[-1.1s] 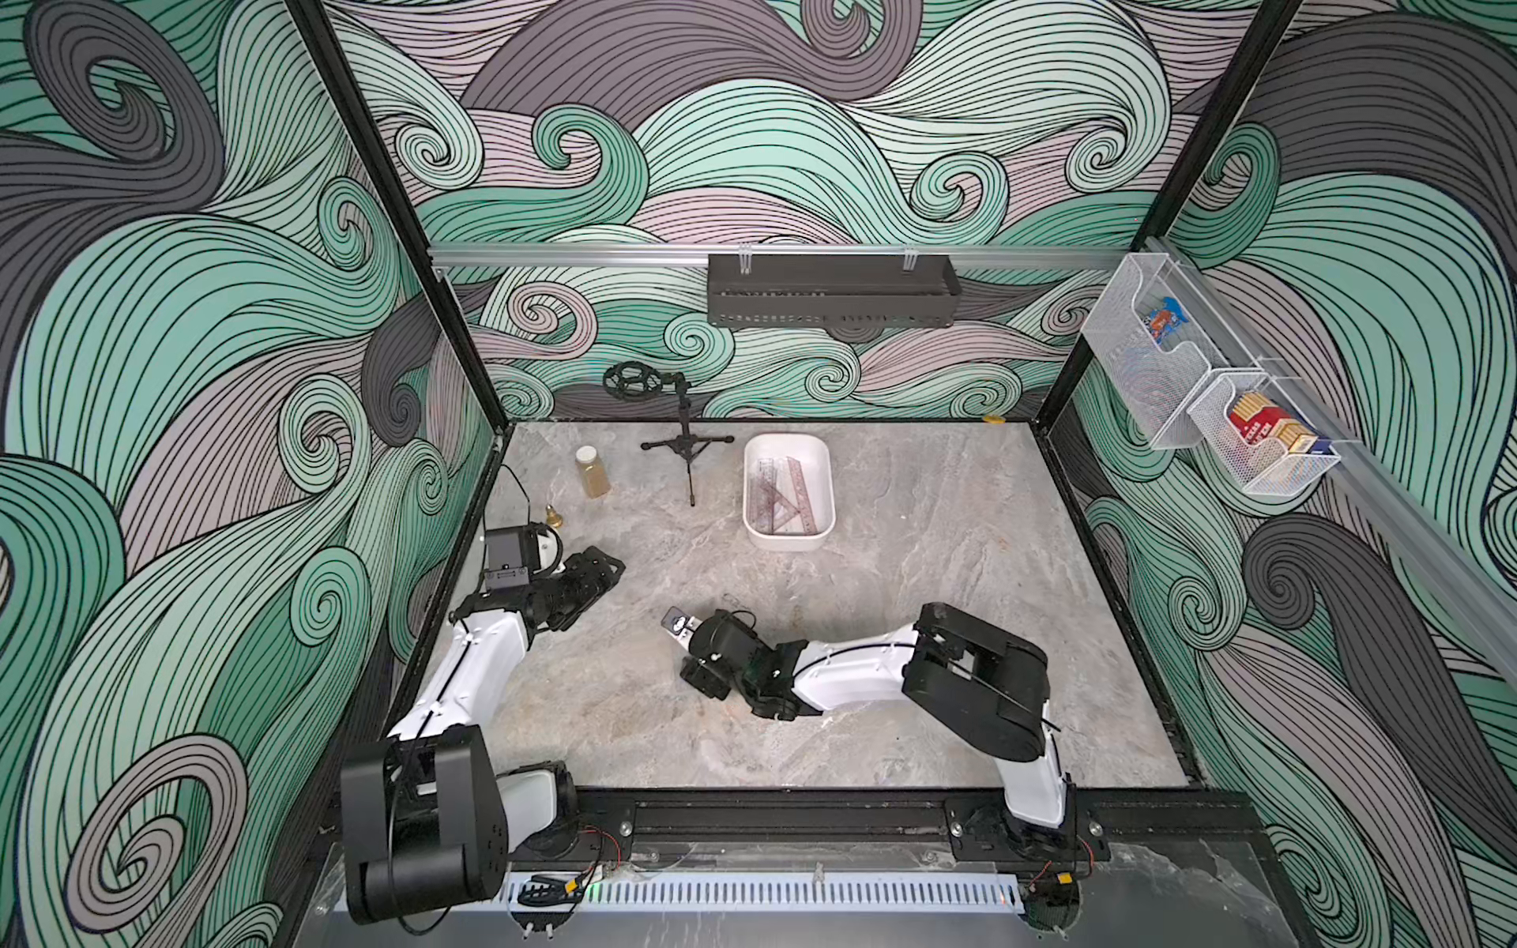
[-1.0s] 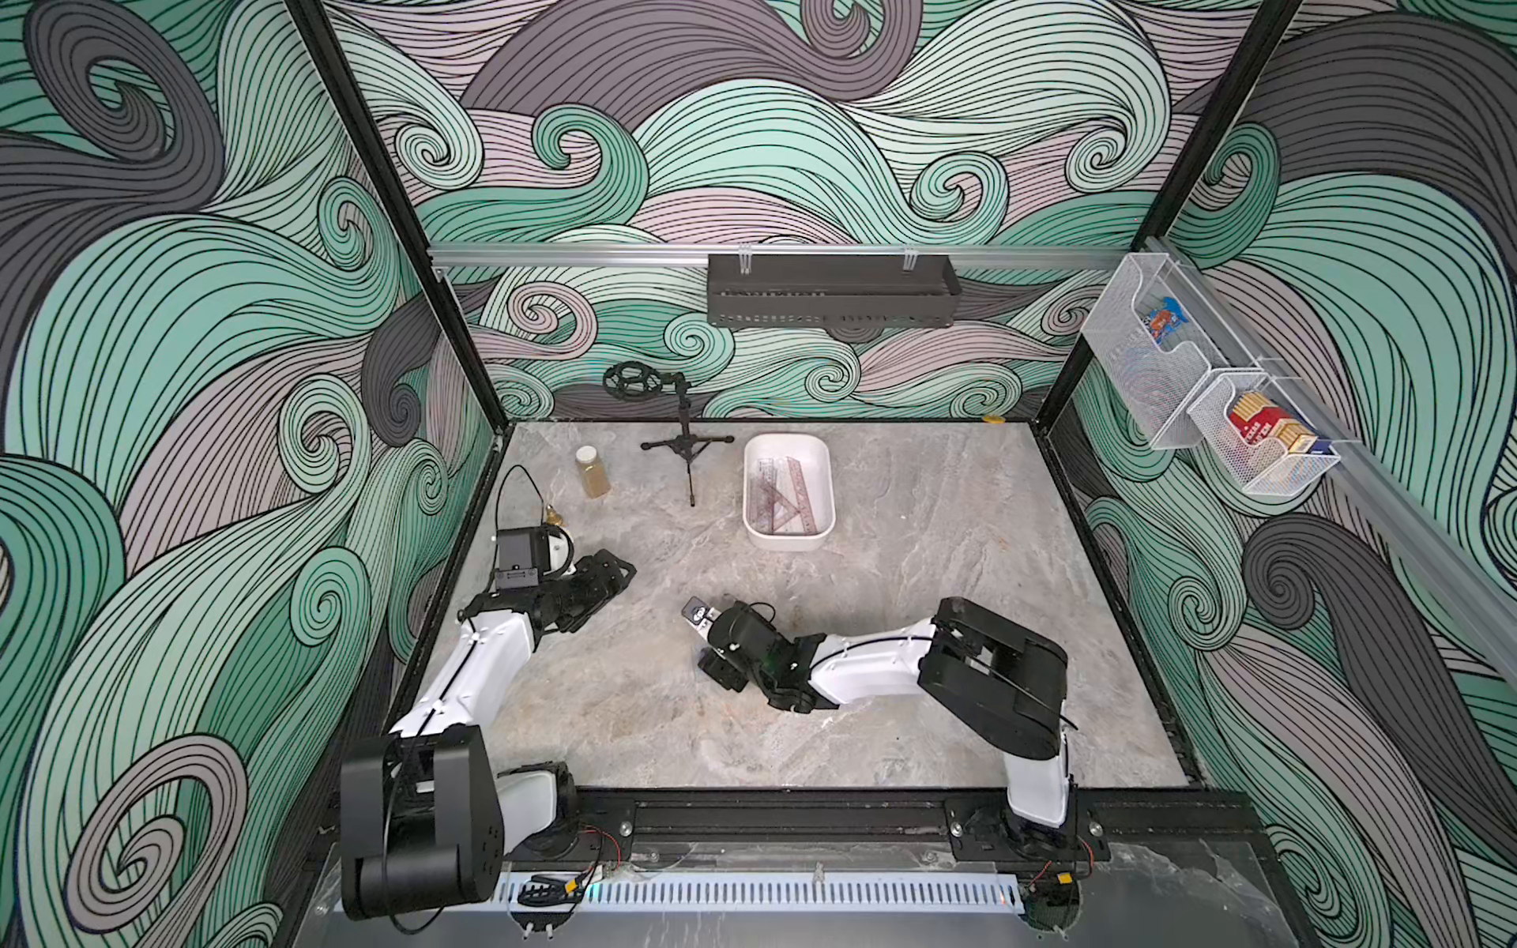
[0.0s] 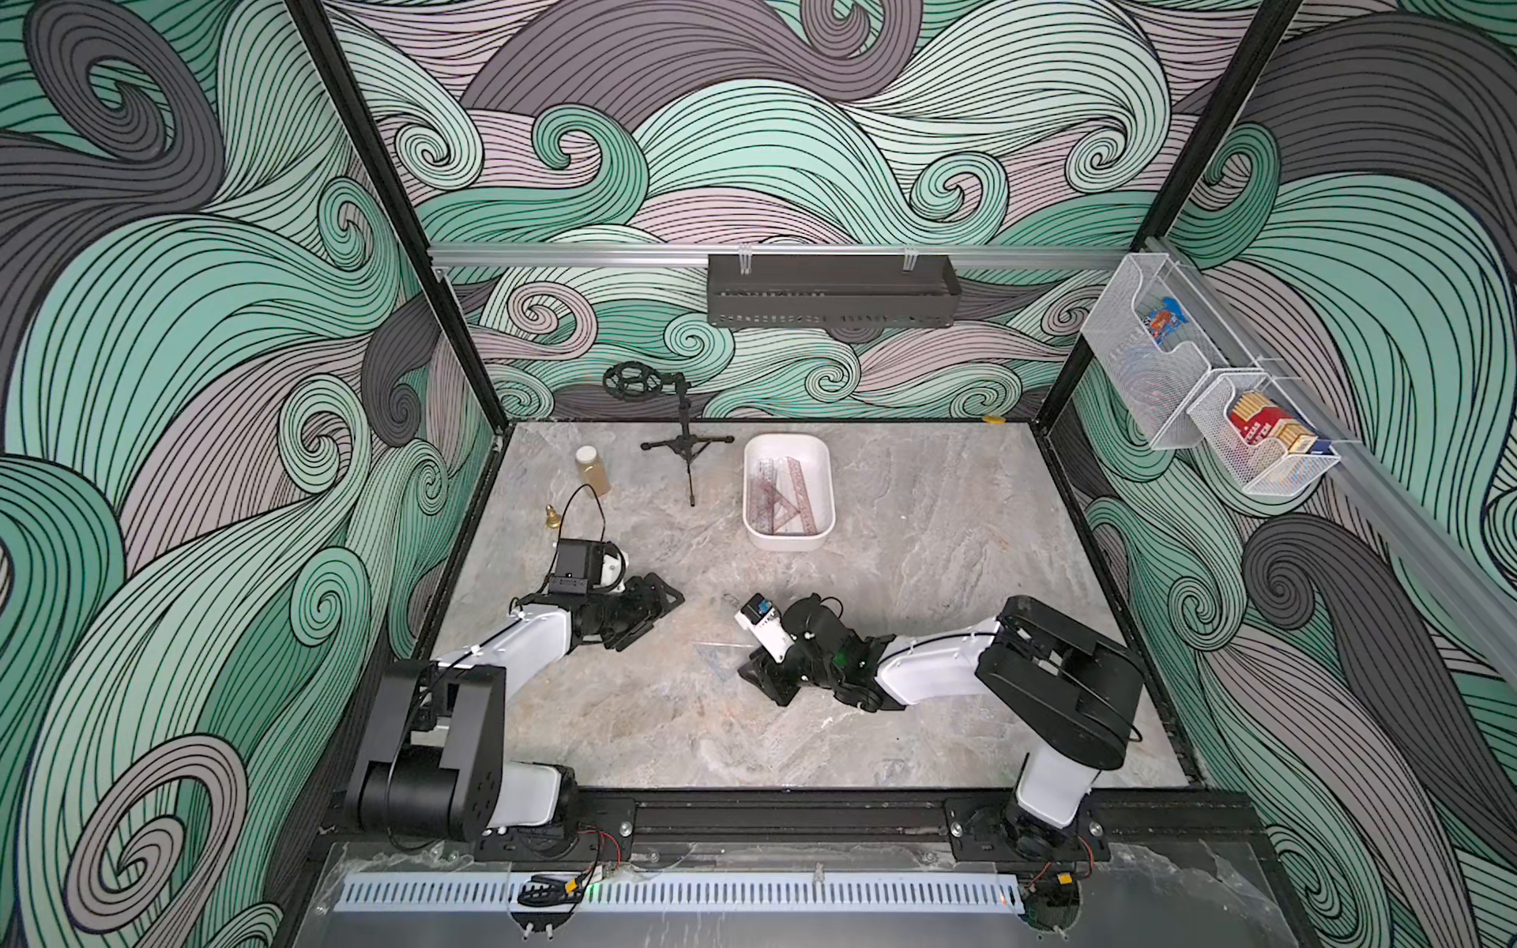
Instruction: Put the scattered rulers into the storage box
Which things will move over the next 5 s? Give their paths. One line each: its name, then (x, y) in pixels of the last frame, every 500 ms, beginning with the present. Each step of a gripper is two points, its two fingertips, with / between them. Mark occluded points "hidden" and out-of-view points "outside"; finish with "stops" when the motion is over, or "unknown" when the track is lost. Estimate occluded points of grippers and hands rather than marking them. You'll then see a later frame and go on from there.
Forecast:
clear plastic ruler: (723, 659) (723, 659) (723, 659) (723, 659) (723, 659) (723, 659) (723, 659) (723, 659) (740, 648) (761, 601) (762, 581)
robot's left gripper: (653, 624)/(683, 599) (656, 647)/(682, 624) (673, 663)/(697, 642) (681, 665)/(705, 645) (679, 667)/(703, 648) (675, 667)/(701, 647) (681, 666)/(705, 647) (705, 676)/(719, 665) (723, 649)/(725, 648) (744, 609)/(745, 608) (748, 595)/(749, 594)
robot's right gripper: (741, 673)/(753, 659) (742, 649)/(744, 646) (738, 652)/(739, 651) (739, 652)/(740, 650) (738, 651)/(739, 650) (739, 651)/(740, 650) (740, 651)/(741, 650) (740, 652)/(741, 651) (758, 648)/(762, 644) (775, 606)/(778, 604) (770, 581)/(770, 581)

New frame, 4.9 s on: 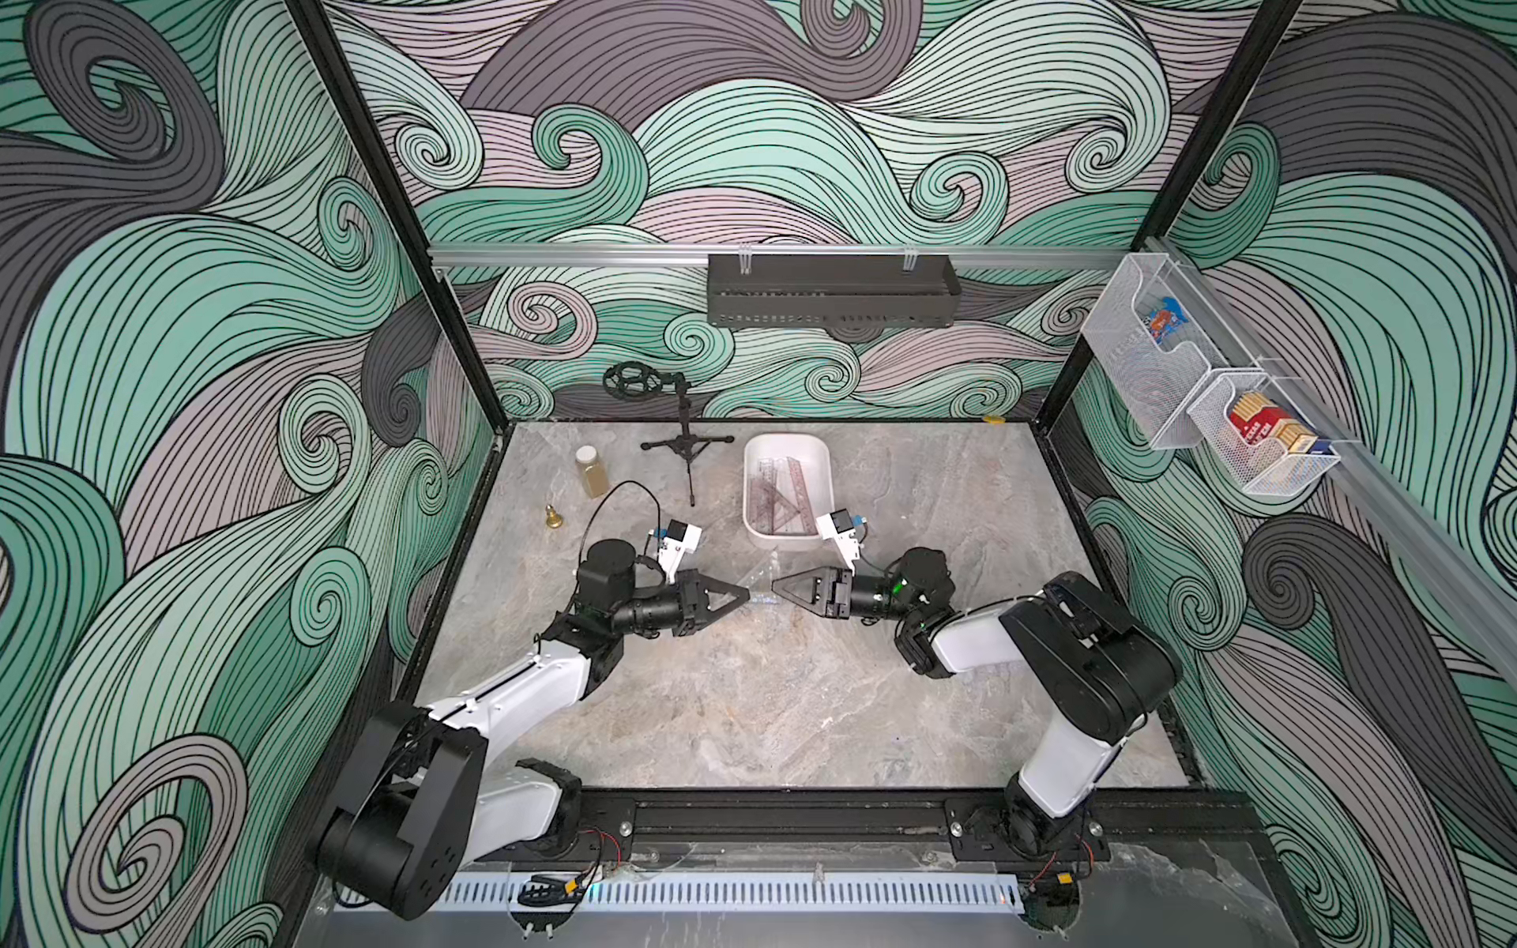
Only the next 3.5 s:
clear plastic ruler: (763, 585) (765, 550) (773, 501) stops
robot's left gripper: (748, 597)/(748, 597) (740, 584)/(757, 573) (725, 595)/(749, 584) (720, 598)/(745, 586) (711, 594)/(740, 581) (619, 551)/(673, 538) (580, 562)/(638, 558) (565, 543)/(622, 538)
robot's right gripper: (772, 586)/(771, 586) (777, 511)/(778, 511) (780, 459)/(781, 458) (777, 483)/(781, 480) (774, 464)/(793, 454) (842, 490)/(898, 474) (958, 566)/(1024, 573) (983, 529)/(1046, 543)

